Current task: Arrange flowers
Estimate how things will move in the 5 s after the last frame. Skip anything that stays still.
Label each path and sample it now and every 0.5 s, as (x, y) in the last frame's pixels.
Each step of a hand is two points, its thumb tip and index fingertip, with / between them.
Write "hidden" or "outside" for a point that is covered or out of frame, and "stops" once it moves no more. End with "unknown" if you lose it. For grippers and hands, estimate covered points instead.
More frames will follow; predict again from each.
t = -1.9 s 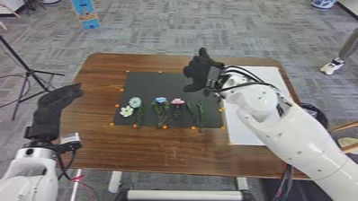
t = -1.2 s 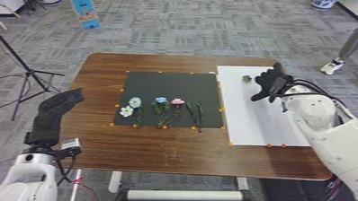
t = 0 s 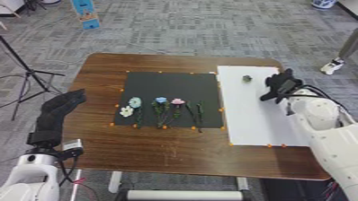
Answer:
left robot hand: (85, 99)/(84, 90) (84, 98)/(83, 89) (83, 95)/(81, 86) (82, 93)/(80, 84) (86, 93)/(84, 85) (88, 93)/(86, 84) (88, 93)/(86, 84) (88, 94)/(87, 85) (88, 96)/(87, 87) (89, 97)/(87, 87) (91, 97)/(90, 88)
right robot hand: (261, 99)/(267, 84) (265, 94)/(266, 85) (228, 87)/(229, 79) (197, 85)/(197, 77) (190, 100)/(189, 90) (188, 102)/(187, 92) (186, 100)/(188, 88) (205, 92)/(210, 78) (237, 82)/(245, 65) (239, 81)/(247, 68) (237, 83)/(246, 73)

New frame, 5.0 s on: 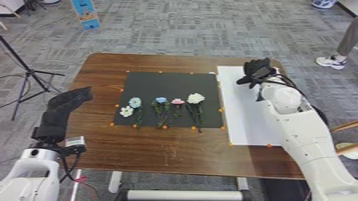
left robot hand: (91, 97)/(90, 88) (92, 97)/(91, 87) (92, 97)/(90, 87) (90, 98)/(88, 88) (85, 97)/(83, 87) (85, 97)/(83, 87) (85, 97)/(83, 88) (84, 98)/(83, 88) (72, 94)/(70, 84) (60, 89)/(57, 80) (74, 90)/(71, 81)
right robot hand: (237, 83)/(246, 73) (242, 86)/(248, 77) (242, 84)/(243, 76) (218, 83)/(219, 76) (209, 105)/(209, 98) (207, 107)/(208, 99) (206, 109)/(206, 100) (205, 111)/(205, 102) (222, 100)/(218, 91) (239, 90)/(231, 80) (251, 91)/(248, 82)

